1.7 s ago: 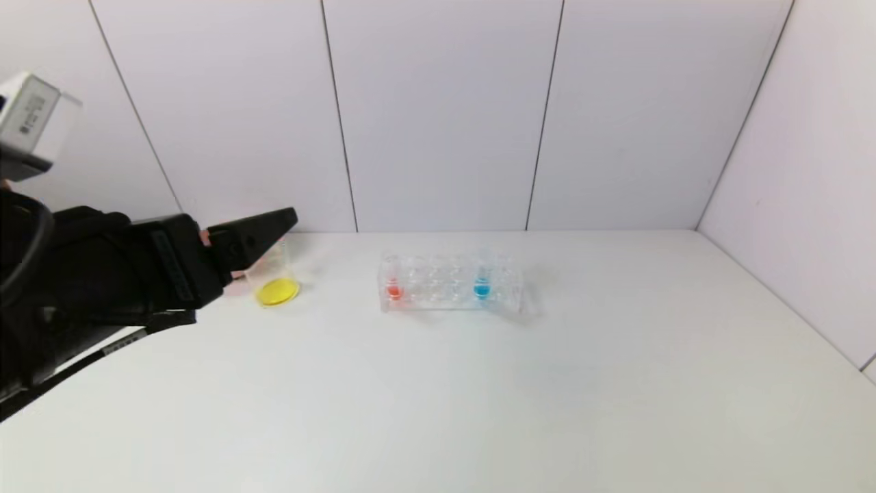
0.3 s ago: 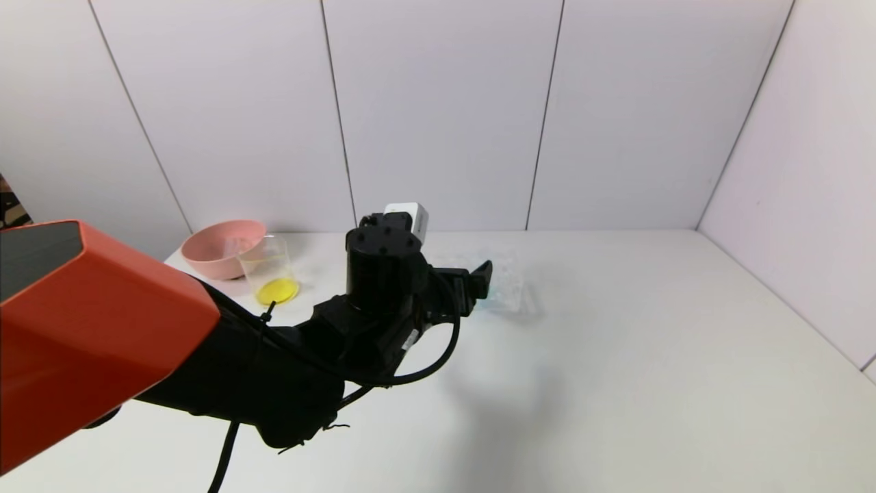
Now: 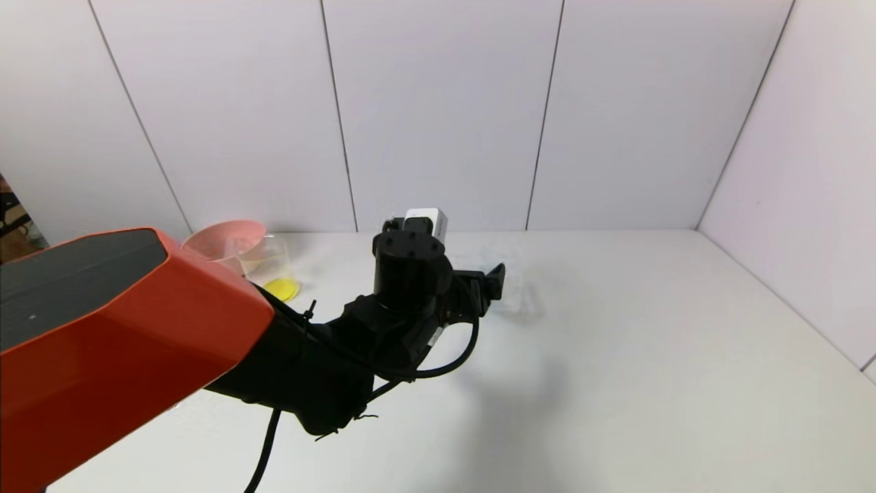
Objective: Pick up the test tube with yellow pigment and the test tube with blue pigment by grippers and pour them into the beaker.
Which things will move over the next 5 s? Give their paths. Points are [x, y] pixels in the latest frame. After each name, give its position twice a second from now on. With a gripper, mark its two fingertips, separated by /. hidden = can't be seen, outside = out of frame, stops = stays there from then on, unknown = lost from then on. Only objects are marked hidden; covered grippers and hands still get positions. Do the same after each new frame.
test tube with blue pigment: hidden [483, 278] [483, 278] [483, 278] hidden hidden hidden hidden [394, 194] [296, 186] [215, 186]
robot's left gripper: [433, 260]/[499, 261] [452, 266]/[515, 272] [454, 263]/[513, 270] [454, 258]/[506, 263] [473, 259]/[488, 261] [474, 252]/[488, 253] [477, 230]/[492, 232] [472, 209]/[488, 211] [406, 180]/[422, 182] [294, 163]/[310, 163] [203, 164]/[219, 163]

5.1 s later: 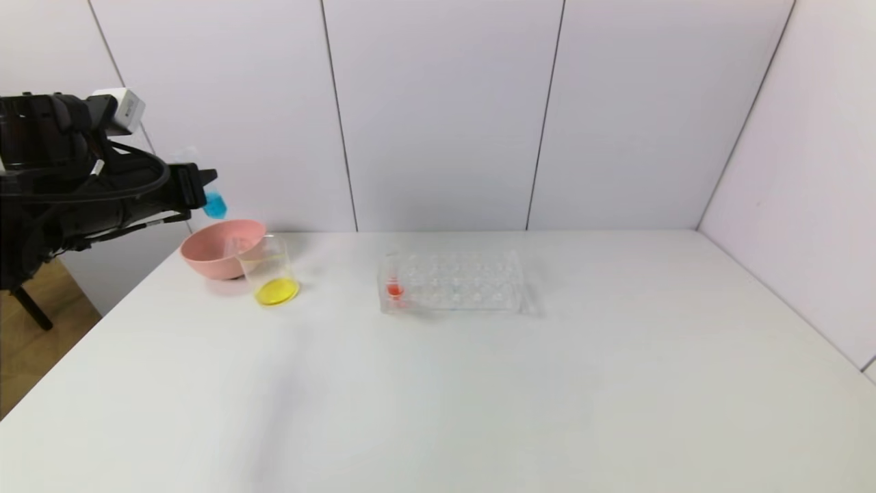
test tube with blue pigment: [204, 186] [166, 198] [170, 208] [174, 217] [177, 207] [173, 210] [180, 216] [187, 221] [192, 230] [197, 240] [191, 243]
robot's left gripper: [196, 166]/[211, 165] [155, 179]/[169, 178] [159, 189]/[173, 191] [172, 197]/[183, 204] [174, 187]/[185, 194] [170, 189]/[181, 196] [176, 197]/[186, 204] [181, 204]/[190, 212] [204, 208]/[211, 217] [203, 219]/[210, 228] [195, 221]/[200, 232]

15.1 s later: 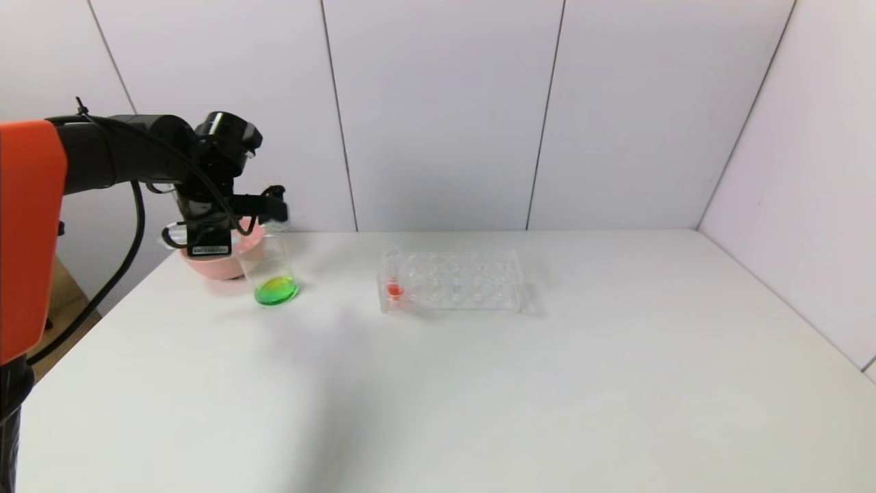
test tube with blue pigment: [207, 240] [214, 178] [190, 111] [161, 99] [178, 133] [193, 151] [205, 167] [213, 181] [221, 223] [226, 245] [226, 245]
robot's left gripper: [209, 223]/[210, 236] [228, 170]/[236, 182] [181, 85]/[197, 92] [135, 71]/[153, 75] [154, 119]/[170, 121] [168, 132]/[183, 131] [177, 149]/[191, 148] [188, 162]/[202, 160] [181, 166]/[221, 162] [169, 156]/[228, 149] [96, 105]/[176, 97]

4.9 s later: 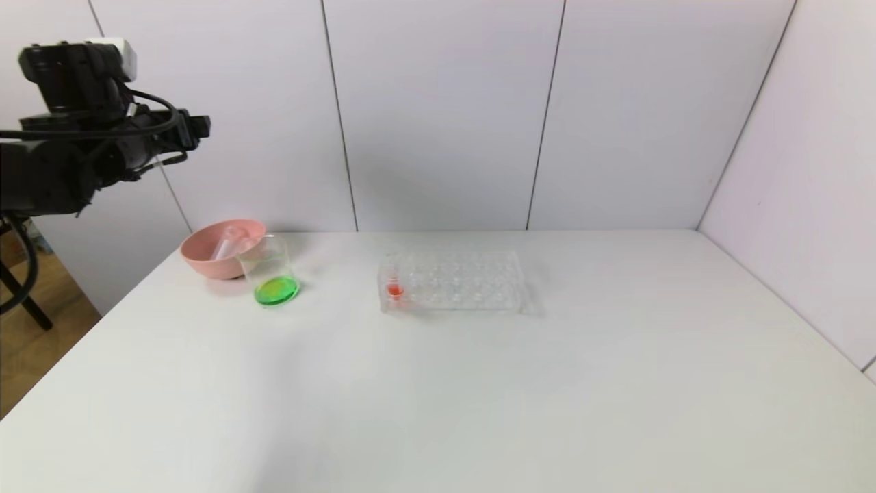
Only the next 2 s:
robot's left gripper: [129, 121]/[200, 114] outside/[14, 46] outside outside outside

